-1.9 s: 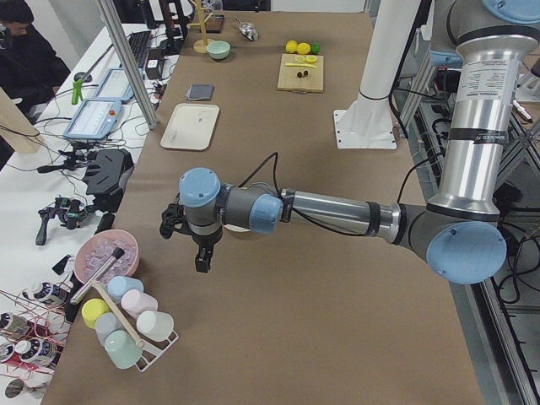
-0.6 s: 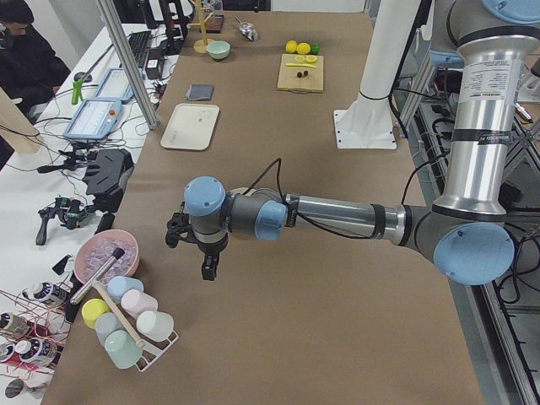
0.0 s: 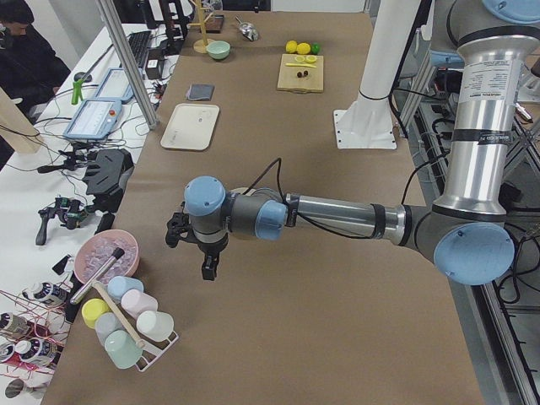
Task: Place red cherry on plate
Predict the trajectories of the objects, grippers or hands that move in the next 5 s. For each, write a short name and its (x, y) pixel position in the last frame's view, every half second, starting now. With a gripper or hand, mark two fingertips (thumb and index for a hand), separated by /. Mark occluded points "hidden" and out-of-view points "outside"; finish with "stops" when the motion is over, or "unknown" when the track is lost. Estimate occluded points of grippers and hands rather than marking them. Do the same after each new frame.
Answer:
round cream plate: (243, 210) (243, 210) (243, 210) (243, 210) (243, 210) (243, 210) (244, 208) (244, 205) (240, 185) (232, 147) (240, 135)
robot's left gripper: (213, 275)/(220, 246) (212, 272)/(219, 243) (205, 251)/(216, 224) (214, 219)/(222, 195) (229, 221)/(233, 199) (232, 235)/(236, 214) (235, 238)/(239, 222) (238, 230)/(238, 229) (231, 211)/(231, 210) (224, 165)/(224, 164) (247, 134)/(247, 134)

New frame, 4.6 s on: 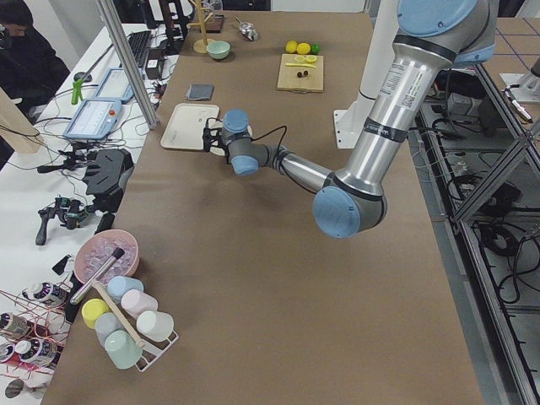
round cream plate: (230, 140) (242, 134) (255, 129) (264, 124) stops
robot's left gripper: (227, 157)/(227, 156) (252, 133)/(251, 133) (264, 137)/(264, 136) (262, 139)/(261, 136) (242, 145)/(244, 128) (218, 156)/(223, 137) (210, 167)/(216, 149) (210, 170)/(216, 152) stops
robot's right gripper: (251, 11)/(253, 5) (251, 10)/(252, 5) (249, 14)/(251, 8) (255, 22)/(257, 17) (270, 39)/(271, 32) (285, 57)/(284, 50) (296, 72)/(292, 63) (297, 78)/(293, 70) (300, 77)/(296, 71) (300, 77)/(298, 75) (295, 72)/(294, 71)

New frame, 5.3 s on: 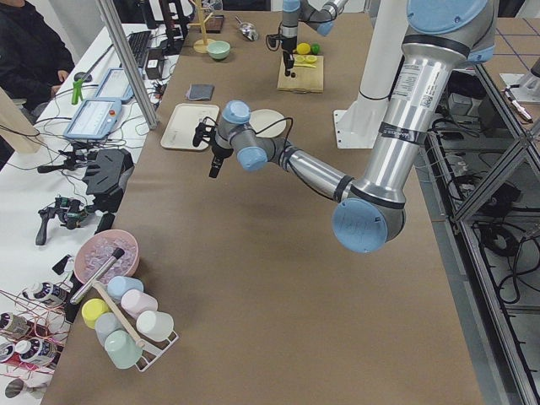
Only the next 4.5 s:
pair of dark red cherries: (290, 74) (281, 91) (273, 107) (264, 123) stops
green-handled reacher tool: (89, 73) (89, 73) (89, 73) (89, 73) (89, 73) (89, 73) (89, 73) (89, 73) (73, 62) (53, 48)
hand on the left: (59, 87)/(58, 93) (52, 72)/(54, 78) (46, 57)/(50, 63) (39, 41)/(47, 47) (35, 71)/(38, 77) (37, 82)/(39, 89) (45, 77)/(47, 84) (52, 72)/(55, 78) (41, 68)/(45, 73) (25, 64)/(30, 69)
hand on the right: (62, 81)/(67, 80) outside outside outside (39, 91)/(43, 95) (52, 84)/(57, 88) (76, 72)/(82, 74) (100, 60)/(108, 60) (93, 48)/(100, 47) (76, 36)/(83, 35)
robot's left gripper: (211, 176)/(218, 158) (212, 182)/(218, 163) (210, 185)/(216, 166) (210, 198)/(215, 179) (209, 232)/(213, 211) (209, 260)/(215, 236) (214, 275)/(222, 247) (219, 284)/(227, 254) (224, 274)/(229, 244) (225, 274)/(230, 244)
robot's right gripper: (288, 76)/(287, 75) (267, 96)/(267, 94) (260, 118)/(260, 115) (260, 120)/(260, 114) (245, 91)/(247, 79) (242, 33)/(240, 23) (257, 13)/(256, 5) (267, 14)/(265, 7) stops

